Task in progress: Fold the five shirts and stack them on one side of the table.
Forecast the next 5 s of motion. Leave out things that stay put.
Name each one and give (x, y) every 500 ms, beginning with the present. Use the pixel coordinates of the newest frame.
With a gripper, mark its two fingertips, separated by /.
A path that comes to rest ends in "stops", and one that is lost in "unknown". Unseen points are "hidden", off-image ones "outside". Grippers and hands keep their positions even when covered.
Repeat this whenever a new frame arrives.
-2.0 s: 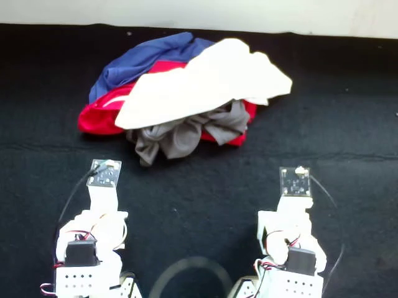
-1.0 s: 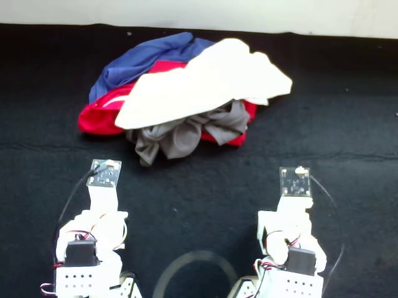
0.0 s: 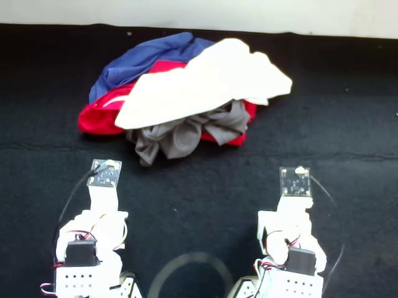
white shirt: (204, 86) (204, 86) (204, 86) (204, 86) (208, 86) (207, 87) (142, 104) (36, 133) (34, 141) (32, 153) (30, 170)
red shirt: (167, 104) (167, 104) (167, 104) (167, 104) (167, 105) (162, 105) (114, 113) (39, 127) (35, 127) stops
grey shirt: (185, 129) (185, 129) (185, 129) (185, 129) (186, 129) (174, 130) (111, 142) (22, 160) (21, 161) (20, 161) hidden
left gripper: (104, 212)/(111, 212) (101, 181)/(122, 183) (75, 139)/(121, 139) (107, 111)/(155, 114) (133, 105)/(179, 110) (132, 107)/(157, 110) outside outside outside outside outside

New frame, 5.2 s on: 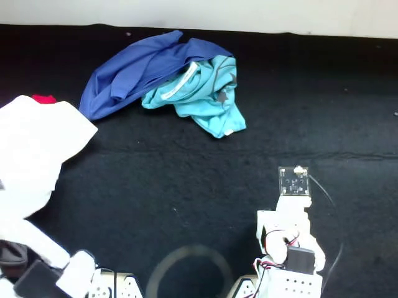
white shirt: (30, 177) (32, 186) (32, 186) (32, 186) (32, 186) (32, 186) (32, 186) (32, 186) (32, 186) (32, 186) (26, 177)
dark blue shirt: (144, 70) (144, 70) (144, 70) (143, 70) (135, 73) (95, 99) (56, 136) (40, 168) (41, 175) (41, 176) (30, 175)
left gripper: outside (31, 119)/(76, 116) (64, 108)/(92, 106) (98, 97)/(108, 95) (82, 89)/(88, 88) (36, 97)/(43, 94) (6, 103)/(14, 101) outside outside (35, 150)/(83, 148) outside

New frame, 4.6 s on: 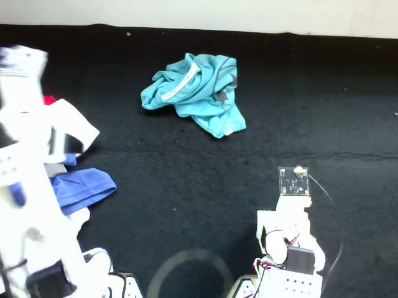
white shirt: (32, 186) (24, 174) (16, 162) (11, 155) stops
red shirt: (37, 127) (29, 127) (21, 127) (16, 127) (16, 127) hidden (16, 127) stops
dark blue shirt: (41, 176) (28, 175) (14, 173) (8, 175) (11, 178) stops
turquoise printed shirt: (199, 91) (199, 91) (199, 91) (199, 91) (199, 91) (199, 91) (199, 91) (199, 91) (199, 91) (196, 89) (189, 88)
left gripper: (35, 150)/(83, 148) outside outside outside (22, 137)/(61, 131) (81, 118)/(127, 119) (143, 94)/(183, 98) (197, 124)/(222, 131) (211, 128)/(231, 135) (209, 117)/(219, 121) (186, 102)/(192, 104)
right gripper: (279, 217)/(285, 217) (279, 217)/(285, 217) (279, 217)/(285, 217) (279, 217)/(285, 217) (279, 217)/(285, 217) (279, 217)/(285, 217) (279, 217)/(285, 217) (279, 217)/(285, 217) (279, 217)/(285, 217) (279, 217)/(285, 217) (280, 206)/(287, 206)

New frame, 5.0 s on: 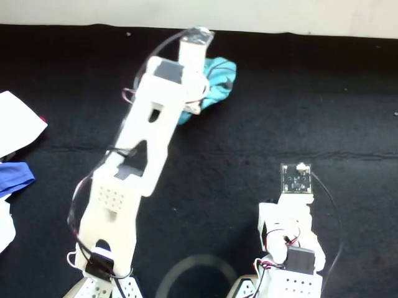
turquoise printed shirt: (189, 88) (159, 103) (145, 118) (130, 134) (122, 143) (129, 143) (155, 124) (192, 105) (195, 163) (197, 179) (200, 182)
left gripper: (186, 102)/(192, 104) (117, 103)/(124, 104) (90, 139)/(96, 139) (62, 175)/(68, 173) (46, 196)/(52, 194) (49, 189)/(55, 187) (62, 154)/(68, 151) (80, 115)/(87, 113) (103, 159)/(110, 159) (107, 185)/(113, 186) (105, 203)/(111, 205)
right gripper: (280, 206)/(287, 206) (283, 166)/(290, 166) (236, 146)/(250, 142) (190, 126)/(210, 119) (157, 118)/(180, 109) (169, 120)/(183, 114) (219, 88)/(226, 86) (265, 60)/(272, 60) (261, 152)/(269, 152) (240, 163)/(254, 159) (217, 149)/(237, 141)

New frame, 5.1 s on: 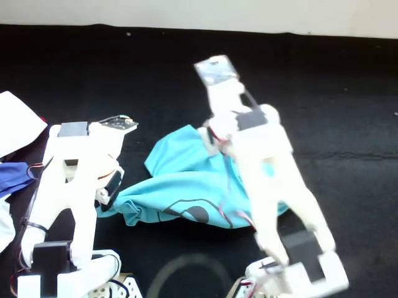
turquoise printed shirt: (200, 183) (200, 185) (201, 184) (208, 172) (214, 160) (223, 172) (221, 176) (219, 179) (220, 180) (216, 179) (206, 160)
left gripper: (104, 207)/(111, 209) (97, 206)/(103, 208) (94, 200)/(100, 201) (107, 173)/(113, 175) (121, 145)/(127, 148) (138, 164)/(147, 167) (134, 166)/(155, 169) (130, 167)/(163, 171) (142, 174)/(171, 180) (133, 164)/(144, 166) (106, 124)/(113, 124)
right gripper: (212, 146)/(234, 137) (185, 142)/(200, 136) (172, 136)/(181, 132) (212, 120)/(221, 118) (253, 103)/(260, 103) (276, 126)/(283, 126) (274, 147)/(282, 147) (273, 168)/(280, 168) (272, 173)/(280, 172) (272, 173)/(280, 172) (289, 130)/(297, 130)

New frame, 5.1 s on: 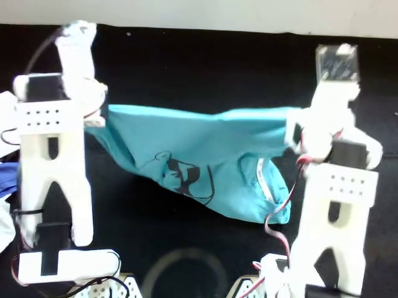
turquoise printed shirt: (204, 155) (220, 127) (208, 115) (229, 129) (244, 169) (213, 171) (199, 142) (198, 126) (200, 140) (200, 151) (200, 147)
left gripper: (99, 114)/(107, 114) (80, 94)/(87, 93) (40, 90)/(48, 91) (45, 117)/(52, 117) (19, 152)/(26, 148) (32, 143)/(40, 139) (71, 97)/(78, 97) (89, 64)/(96, 64) (101, 82)/(109, 82) (102, 95)/(110, 96) (106, 91)/(114, 92)
right gripper: (294, 119)/(301, 120) (326, 56)/(335, 56) (353, 32)/(364, 34) (376, 33)/(389, 35) (397, 127)/(397, 130) (379, 69)/(381, 72) (302, 29)/(310, 30) (289, 12)/(297, 12) (279, 53)/(287, 53) (274, 85)/(281, 85) (266, 79)/(274, 79)

